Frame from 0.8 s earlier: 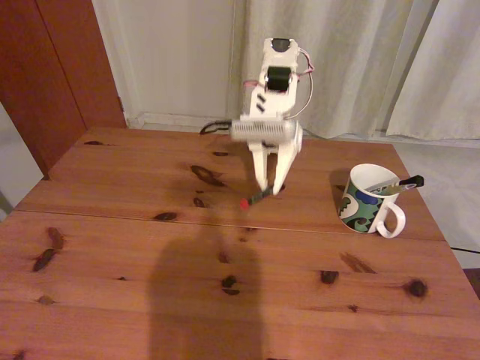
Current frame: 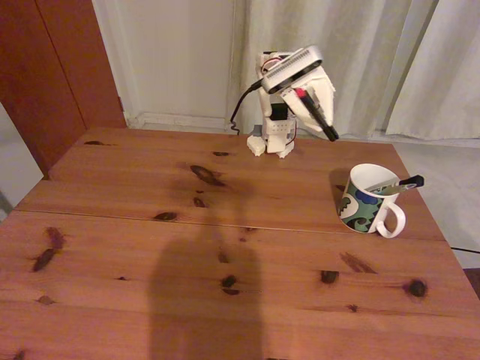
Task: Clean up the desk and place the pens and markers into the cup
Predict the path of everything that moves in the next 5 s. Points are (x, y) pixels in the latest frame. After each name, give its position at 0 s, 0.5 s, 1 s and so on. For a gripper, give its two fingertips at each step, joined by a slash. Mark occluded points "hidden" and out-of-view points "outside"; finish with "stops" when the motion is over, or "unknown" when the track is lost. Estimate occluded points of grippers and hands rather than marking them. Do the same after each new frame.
black pen with red cap: (317, 115) (344, 127) (369, 131) (383, 127) (386, 130) (389, 133) (388, 144) (382, 152) (381, 155) (380, 166) (382, 176)
gripper: (329, 129)/(326, 130) (340, 150)/(337, 151) (361, 145)/(358, 146) (380, 132)/(378, 133) (386, 131)/(384, 132) (391, 142)/(389, 143) (388, 155)/(386, 157) (382, 162)/(379, 163) (382, 162)/(380, 163) (377, 167)/(374, 169) (374, 168)/(371, 170)

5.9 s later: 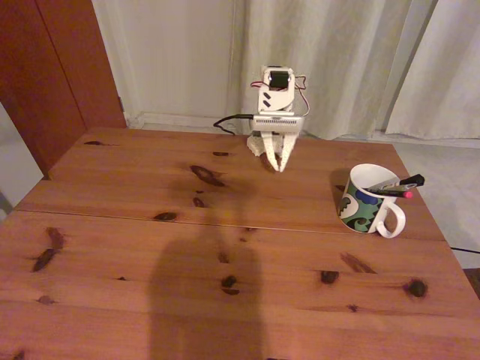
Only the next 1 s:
gripper: (280, 172)/(280, 172) (269, 169)/(269, 169) (257, 169)/(257, 169)

